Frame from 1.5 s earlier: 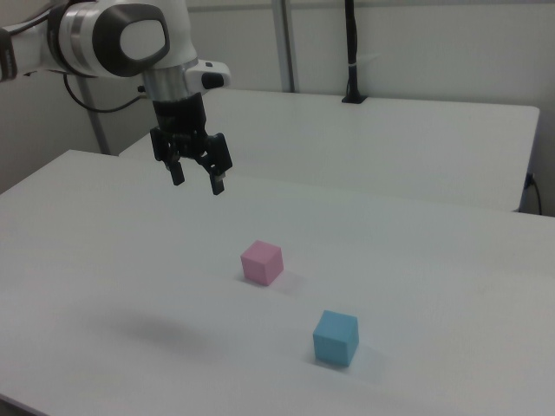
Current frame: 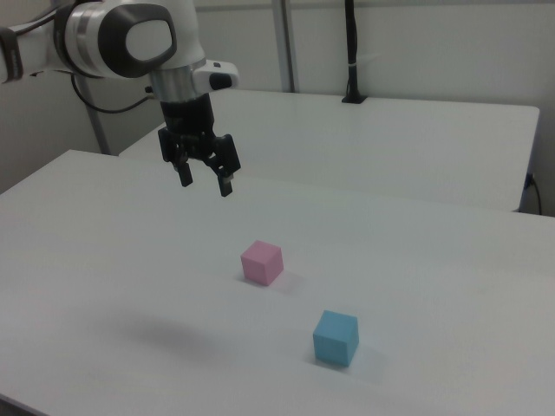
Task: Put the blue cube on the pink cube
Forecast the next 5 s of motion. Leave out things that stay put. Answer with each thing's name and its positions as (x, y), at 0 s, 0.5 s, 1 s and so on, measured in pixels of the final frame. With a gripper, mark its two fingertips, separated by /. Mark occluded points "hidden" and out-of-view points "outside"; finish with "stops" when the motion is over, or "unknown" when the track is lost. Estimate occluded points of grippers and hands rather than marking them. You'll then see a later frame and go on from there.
blue cube: (336, 338) (336, 338) (336, 338) (339, 337) (342, 337) (346, 336) (348, 336) (328, 291) (299, 257) (269, 244) (255, 239)
gripper: (226, 194)/(190, 185) (296, 232)/(254, 222) (355, 301)/(307, 293) (364, 337)/(316, 331) (364, 345)/(324, 339) (366, 345)/(320, 338) (366, 344)/(323, 336) (360, 326)/(331, 321) (286, 237)/(261, 231) (259, 238)/(236, 233) (262, 247)/(239, 242)

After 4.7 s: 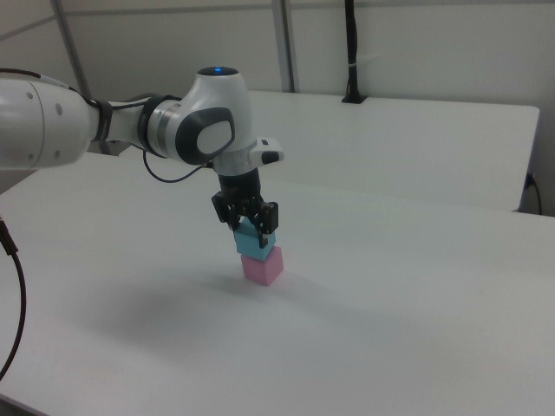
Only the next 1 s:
gripper: (262, 246)/(239, 241) (268, 249)/(236, 240) (250, 222)/(219, 213)

